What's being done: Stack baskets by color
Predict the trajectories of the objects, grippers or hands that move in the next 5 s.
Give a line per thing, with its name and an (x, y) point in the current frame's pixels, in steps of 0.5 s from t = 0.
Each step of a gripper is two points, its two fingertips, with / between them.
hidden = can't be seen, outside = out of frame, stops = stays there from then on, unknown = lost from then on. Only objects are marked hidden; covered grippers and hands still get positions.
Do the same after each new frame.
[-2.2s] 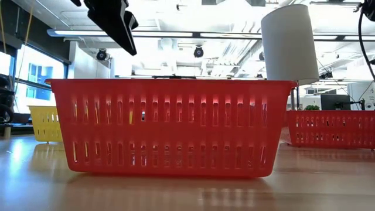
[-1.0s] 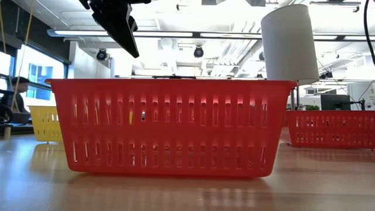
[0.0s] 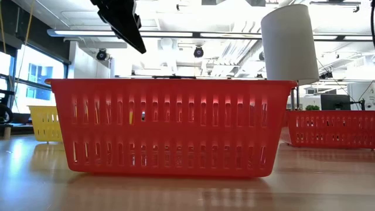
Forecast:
red plastic basket: (333, 129) (333, 129) (333, 129) (333, 129) (333, 129) (332, 129) (329, 126) (319, 114) (316, 111) (318, 111) (295, 83)
robot's left gripper: (145, 52)/(144, 49) (145, 52)/(144, 49) (145, 52)/(144, 49) (145, 52)/(144, 49) (145, 52)/(144, 49) (145, 52)/(143, 50) (145, 53)/(143, 50) (145, 53)/(143, 50) (140, 55)/(138, 53) stops
robot's right gripper: outside (352, 68)/(346, 74) (335, 77)/(328, 81) (332, 96)/(326, 99) (339, 114)/(334, 115) (347, 135)/(347, 135) (337, 132)/(337, 132) (317, 113)/(317, 113) (312, 110)/(312, 110) (313, 109)/(313, 109) (293, 79)/(293, 79)

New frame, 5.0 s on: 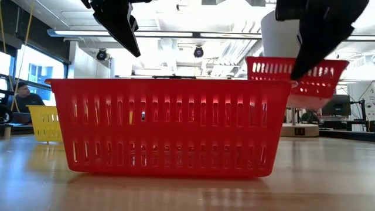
red plastic basket: (295, 83) (266, 51) (234, 21) (213, 21) (200, 39) (200, 63) (206, 90) (212, 116) (214, 122) stops
robot's left gripper: (139, 56)/(137, 53) (139, 56)/(137, 54) (121, 65)/(119, 63) (110, 68)/(107, 67) (107, 69)/(104, 68) (107, 69)/(104, 68) (108, 69)/(106, 68) (108, 69)/(106, 68) (108, 69)/(106, 68) (108, 69)/(105, 68) (110, 66)/(107, 64)
robot's right gripper: (293, 79)/(293, 79) (264, 47)/(264, 47) (223, 12)/(223, 12) outside (194, 33)/(194, 33) (199, 65)/(199, 65) (206, 94)/(206, 94) (215, 101)/(215, 101) (219, 103)/(219, 103) (220, 103)/(220, 103) (221, 79)/(221, 79)

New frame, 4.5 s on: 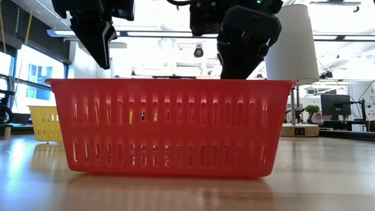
red plastic basket: (171, 127) (171, 127) (171, 127) (171, 127) (171, 127) (171, 127) (171, 127) (181, 98) (175, 114) (187, 108) (214, 74)
robot's left gripper: (108, 69)/(105, 68) (110, 66)/(107, 64) (109, 46)/(102, 41) (121, 31)/(115, 23) (130, 23)/(124, 14) (136, 58)/(130, 52) (150, 91)/(143, 89) (152, 115)/(147, 116) (149, 117)/(146, 117) (161, 105)/(161, 105) (185, 53)/(185, 53)
robot's right gripper: (220, 103)/(220, 103) (221, 79)/(221, 79) (238, 67)/(238, 64) (234, 53)/(235, 49) (236, 44)/(238, 40) (243, 28)/(246, 25) (246, 26)/(249, 24) stops

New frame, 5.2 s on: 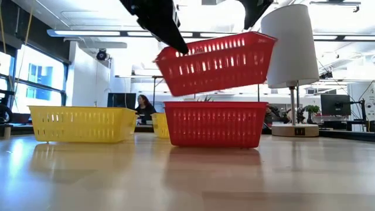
red plastic basket: (216, 64) (214, 72) (216, 80) (212, 94) (210, 106) (210, 108) (210, 108) (216, 101) (216, 107) (216, 118) (216, 118)
robot's left gripper: (187, 53)/(187, 53) (189, 61)/(189, 61) (192, 69)/(192, 69) (190, 80)/(190, 80) (191, 85)/(191, 85) (192, 85)/(191, 84) (192, 86)/(191, 85) (193, 82)/(193, 82) (189, 93)/(189, 93) (190, 94)/(189, 91) (166, 85)/(162, 82)
robot's right gripper: (246, 31)/(250, 28) (247, 36)/(251, 33) (246, 37)/(250, 35) (246, 37)/(251, 35) (246, 37)/(251, 35) (246, 38)/(251, 36) (246, 38)/(251, 36) (247, 38)/(251, 36) (247, 38)/(251, 36) (248, 39)/(252, 37) (246, 41)/(250, 40)

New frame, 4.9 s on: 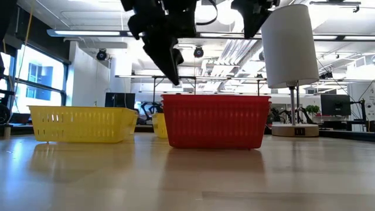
yellow plastic basket: (83, 124) (83, 124) (83, 124) (83, 124) (85, 124) (87, 123) (91, 117) (99, 87) (107, 79) (108, 89) (107, 99)
robot's left gripper: (176, 85)/(173, 81) (134, 90)/(130, 87) (109, 93)/(105, 92) (93, 108)/(88, 108) (91, 118)/(87, 118) (93, 117)/(93, 117) (99, 106)/(99, 106) (104, 75)/(104, 75) (111, 61)/(111, 61) (109, 80)/(109, 80) (109, 90)/(109, 90)
robot's right gripper: (246, 40)/(251, 38) (250, 49)/(254, 47) (248, 52)/(252, 50) stops

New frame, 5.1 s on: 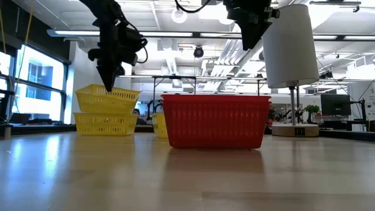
yellow plastic basket: (107, 101) (108, 110) (108, 117) (108, 121) stops
robot's left gripper: (109, 91)/(109, 91) (110, 102)/(110, 102) (110, 103)/(109, 102) (115, 92)/(114, 91) (120, 63)/(119, 62) (112, 62)/(110, 59) (102, 64)/(98, 60) (91, 56)/(86, 51) (78, 48)/(70, 43) (70, 44)/(61, 38) (74, 46)/(66, 41)
robot's right gripper: (245, 51)/(250, 50) (245, 51)/(250, 50) (245, 51)/(250, 50) (245, 52)/(250, 50) (231, 49)/(234, 49) (215, 41)/(215, 43) (209, 62)/(206, 64) (192, 70)/(191, 71) (182, 78)/(181, 79) (183, 100)/(182, 99) (187, 117)/(186, 115)

